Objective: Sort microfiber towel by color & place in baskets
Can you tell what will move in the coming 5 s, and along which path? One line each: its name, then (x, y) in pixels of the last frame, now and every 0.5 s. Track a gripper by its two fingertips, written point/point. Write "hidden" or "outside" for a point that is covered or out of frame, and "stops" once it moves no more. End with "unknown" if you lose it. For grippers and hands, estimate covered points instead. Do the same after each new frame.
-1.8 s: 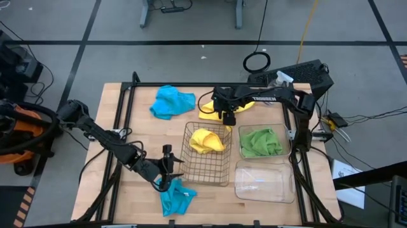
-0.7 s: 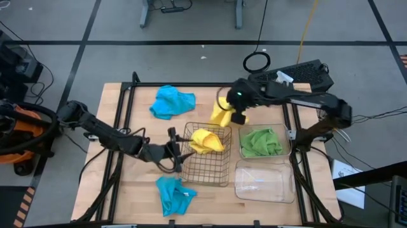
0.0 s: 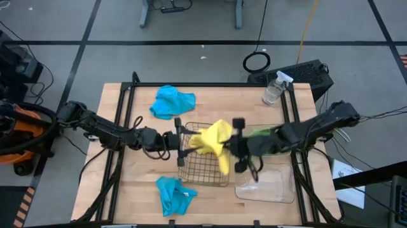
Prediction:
yellow microfiber towel: (215, 141) (200, 166) (197, 171) (196, 168) (195, 167) (193, 169) (192, 170) (196, 173) stops
robot's left gripper: (202, 134)/(203, 147) (198, 162)/(195, 174) (194, 171)/(194, 172) (194, 165)/(194, 165) (191, 164)/(191, 165) (190, 167)/(190, 167) (189, 166)/(189, 167) (191, 173)/(191, 173) (195, 174)/(195, 175) (196, 172)/(196, 173) (198, 166)/(198, 167)
robot's right gripper: (218, 144)/(218, 144) (196, 161)/(196, 161) (200, 160)/(201, 153) (209, 163)/(214, 152) (200, 183)/(203, 170) (205, 201)/(207, 187) (199, 186)/(202, 173) (197, 174)/(198, 173) (197, 177)/(197, 176) (197, 185)/(200, 173) (196, 188)/(199, 169)

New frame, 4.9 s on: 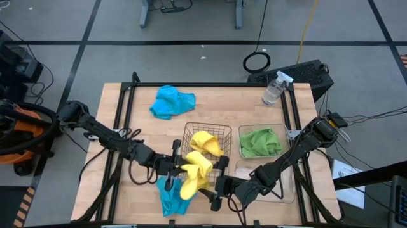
yellow microfiber towel: (195, 174) (195, 174) (199, 166) (205, 157) (202, 160) (199, 161) (201, 164) (204, 167) stops
robot's left gripper: (197, 169)/(197, 170) (197, 169)/(197, 170) (200, 159)/(197, 171) (191, 142)/(192, 157) (185, 117)/(191, 129) (176, 93)/(185, 103) (169, 88)/(177, 98) (166, 93)/(175, 100) (168, 98)/(175, 105) (172, 105)/(175, 108) (176, 100)/(176, 100)
robot's right gripper: (196, 187)/(200, 168) (194, 179)/(197, 168) (198, 170)/(198, 168) (213, 158)/(213, 158) (207, 159)/(207, 156) (212, 162)/(212, 150) (225, 163)/(227, 151) (228, 164)/(231, 153) (228, 161)/(231, 150) (227, 157)/(231, 147) (226, 153)/(230, 143)

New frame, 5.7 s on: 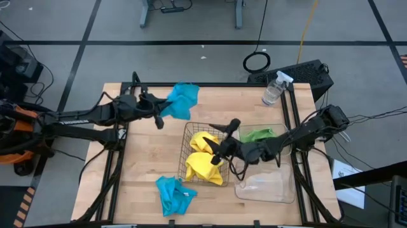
blue microfiber towel: (181, 101) (190, 112) (189, 121) (189, 128) (197, 137) (205, 152) (206, 162) (207, 164) (211, 166) (213, 168) (209, 168)
robot's left gripper: (172, 100)/(172, 101) (184, 113)/(184, 113) (190, 125)/(190, 126) (190, 128)/(190, 129) (187, 127)/(188, 137) (192, 154)/(188, 170) (202, 158)/(199, 174) (206, 157)/(204, 170) (204, 167)/(204, 168) (203, 163)/(203, 163) (203, 166)/(203, 167)
robot's right gripper: (204, 137)/(209, 125) (191, 138)/(199, 121) (183, 133)/(190, 116) (184, 132)/(184, 130) (196, 138)/(196, 138) (206, 160)/(206, 160) (206, 167)/(206, 166) (205, 168)/(205, 167) (212, 174)/(213, 163) (228, 184)/(230, 174) (216, 187)/(216, 185)

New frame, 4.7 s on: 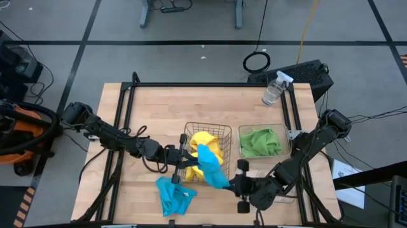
blue microfiber towel: (211, 168) (207, 168) (205, 167) (205, 167) (206, 179) (204, 175) (219, 181) (248, 197) (262, 199) (263, 179) (257, 179)
robot's left gripper: (203, 163)/(203, 163) (203, 169)/(203, 169) (202, 171)/(202, 171) (202, 172)/(202, 172) (201, 175)/(201, 175) (202, 174)/(201, 174) (202, 170)/(198, 183) (202, 171)/(197, 187) (189, 190)/(183, 206) (183, 191)/(179, 207) (183, 194)/(180, 209)
robot's right gripper: (223, 186)/(224, 183) (213, 183)/(213, 180) (207, 177)/(208, 164) (206, 177)/(210, 160) (205, 185)/(205, 168) (203, 176)/(203, 175) (214, 180)/(214, 180) (247, 199)/(247, 199) (261, 198)/(261, 198) (261, 180)/(261, 180) (252, 177)/(252, 177)

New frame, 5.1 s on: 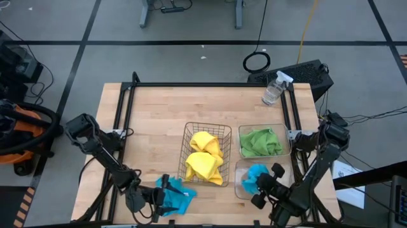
blue microfiber towel with white tag: (174, 196) (174, 196) (174, 196) (175, 196) (176, 196) (178, 196) (180, 200) (182, 204) (183, 209) stops
robot's left gripper: (183, 195)/(179, 210) (182, 195)/(178, 210) (181, 193)/(178, 208) (178, 195)/(175, 210) (173, 193)/(170, 207) (176, 195)/(175, 200) (177, 204)/(177, 205) (181, 210)/(180, 211) (184, 215)/(184, 216) stops
robot's right gripper: (253, 177)/(254, 177) (252, 180)/(255, 176) (248, 178)/(254, 170) (238, 186)/(242, 176) (235, 203)/(238, 192) (229, 215)/(231, 202) (217, 226)/(217, 213) (200, 226)/(200, 213) (190, 222)/(190, 209) (187, 226)/(185, 208) (193, 225)/(190, 209)

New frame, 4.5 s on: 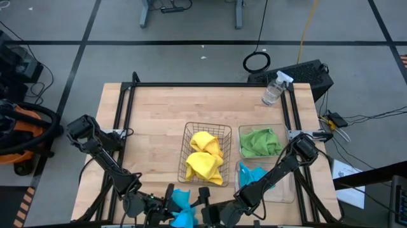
blue microfiber towel with white tag: (182, 210) (184, 210) (186, 211) (192, 205) (216, 181) (244, 155) (254, 168) (264, 176) (267, 183) (254, 186) (252, 179)
robot's left gripper: (186, 215)/(186, 216) (185, 217)/(185, 218) (188, 214)/(188, 216) (186, 213)/(181, 225) (184, 202)/(179, 217) (187, 197)/(183, 212) stops
robot's right gripper: (187, 226)/(185, 208) (193, 225)/(190, 209) (188, 217)/(187, 210) (194, 214)/(194, 214) (223, 189)/(223, 189) (254, 165)/(254, 165) (276, 183)/(276, 183) (288, 198)/(288, 198) (279, 197)/(279, 197) (266, 190)/(266, 190) (265, 178)/(265, 178)

